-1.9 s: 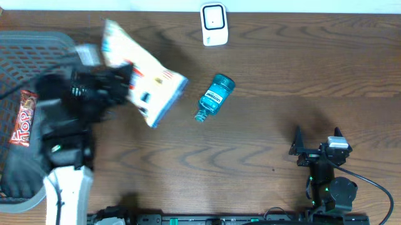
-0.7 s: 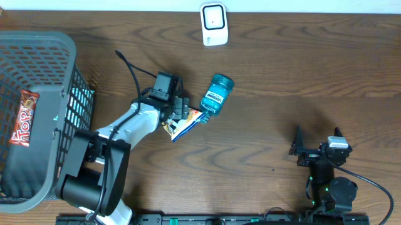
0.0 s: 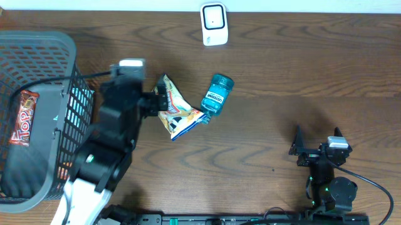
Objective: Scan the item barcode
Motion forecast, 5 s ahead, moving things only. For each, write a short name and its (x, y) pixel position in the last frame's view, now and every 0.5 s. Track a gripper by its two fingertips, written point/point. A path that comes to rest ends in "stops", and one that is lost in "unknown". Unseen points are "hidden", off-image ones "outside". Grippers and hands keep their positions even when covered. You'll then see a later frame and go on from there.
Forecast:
small orange packet: (67, 170) hidden (67, 170) (67, 170) (69, 169) hidden hidden hidden hidden hidden (100, 67)
robot's left gripper: (120, 76)/(158, 77) (9, 87)/(54, 60) (5, 141)/(22, 107) (51, 160)/(62, 131) (61, 169)/(71, 141) (56, 164)/(67, 136) (61, 169)/(71, 141) (68, 173)/(73, 158) (52, 142)/(52, 141) (18, 84)/(19, 83) (171, 66)/(173, 66)

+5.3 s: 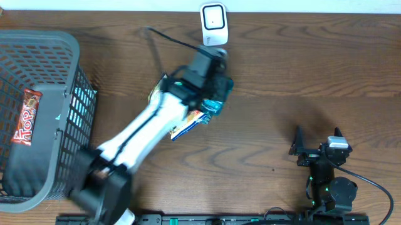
robot's left gripper: (222, 83)/(223, 83) (227, 98)/(246, 107) (204, 99)/(229, 112) (180, 64)/(213, 75) outside/(50, 18) outside outside outside/(20, 112) outside/(38, 198) outside outside

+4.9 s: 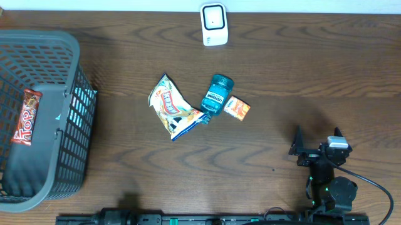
robot's left gripper: outside (25, 140)/(89, 148) (46, 123)/(102, 129) (51, 121)/(105, 127) (35, 125)/(91, 131) outside/(46, 27) outside (19, 123)/(32, 91) (59, 132)/(71, 105) (70, 123)/(77, 108) (69, 116)/(70, 114)

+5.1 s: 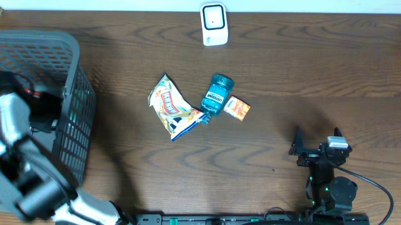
light teal wipes pack: (68, 106) (60, 73) (122, 69) (172, 89) (188, 105) (194, 113) (197, 117) stops
robot's left gripper: (61, 113)/(61, 111) (20, 85)/(21, 83) (112, 79)/(114, 78) (160, 93)/(162, 92) (176, 104)/(178, 104) (185, 112)/(187, 112) (188, 118)/(190, 118) (180, 116)/(194, 116) (142, 78)/(179, 78) (28, 80)/(76, 67) outside/(31, 75)

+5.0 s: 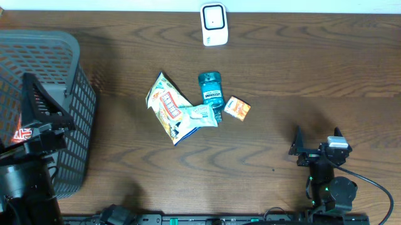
robot's left gripper: outside/(30, 75) outside/(27, 76) outside outside outside (1, 139)/(14, 108) (14, 140)/(27, 112) (17, 147)/(28, 120) (22, 132)/(22, 131) (33, 116)/(34, 115) (13, 128)/(23, 101)

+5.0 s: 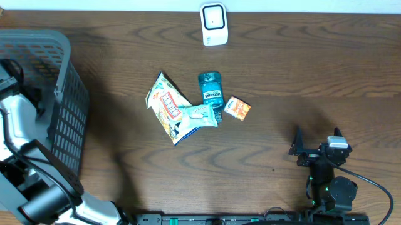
red candy bar: hidden (25, 118) (19, 111) (11, 95) (55, 65) (128, 97) (206, 144) stops
robot's left gripper: (13, 128)/(23, 101) (8, 151)/(16, 123) (19, 139)/(19, 138) (3, 120)/(3, 119) (20, 76)/(21, 75) (171, 107)/(172, 107) (194, 129)/(195, 129) (195, 131)/(196, 132) (187, 103)/(215, 113) (113, 35)/(163, 37) (53, 48)/(116, 48)

